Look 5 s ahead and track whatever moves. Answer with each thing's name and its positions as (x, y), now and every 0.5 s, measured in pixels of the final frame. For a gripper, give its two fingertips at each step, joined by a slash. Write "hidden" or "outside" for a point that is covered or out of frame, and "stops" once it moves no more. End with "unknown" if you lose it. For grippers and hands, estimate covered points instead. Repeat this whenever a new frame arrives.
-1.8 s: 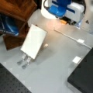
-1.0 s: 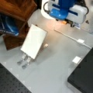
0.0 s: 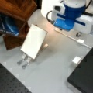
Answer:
gripper: (62, 30)/(76, 36) (64, 37)/(77, 42) (66, 42)/(79, 46) (66, 47)/(77, 50) (69, 52)/(79, 54) (68, 55)/(78, 57) (69, 58)/(78, 59) (71, 61)/(80, 61) (72, 62)/(81, 61) (73, 62)/(80, 62) (75, 62)/(77, 62)

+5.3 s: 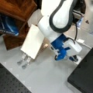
black box lid with white handle: (84, 74) (84, 74) (85, 74) (85, 74) (86, 73) (87, 73) (90, 75) (91, 78) hidden hidden hidden
gripper: (76, 62)/(77, 61) (77, 62)/(77, 62) (78, 61)/(79, 61) (81, 59)/(81, 59) (83, 58)/(83, 57) (86, 56)/(87, 55) outside outside outside outside outside

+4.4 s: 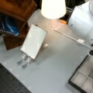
gripper: outside outside outside outside outside outside outside outside (91, 25)/outside (89, 19)/outside (91, 20)/outside

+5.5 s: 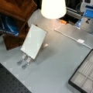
gripper: (90, 20)/outside (91, 21)/outside (91, 25)/(91, 25) (90, 27)/(90, 27) (90, 33)/(90, 33) (89, 37)/(89, 37) (88, 40)/(88, 40) (86, 41)/(86, 41) (84, 42)/(84, 42) (84, 43)/(84, 43) (84, 45)/(84, 45)

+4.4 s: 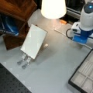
gripper: (84, 43)/(84, 43) (84, 44)/(84, 44) (84, 43)/(84, 43) (85, 39)/(85, 39) (84, 37)/(84, 37) (83, 33)/(83, 33) (82, 30)/(86, 31) (77, 26)/(88, 31) (75, 22)/(87, 26) (69, 23)/(81, 28) (59, 26)/(72, 31)

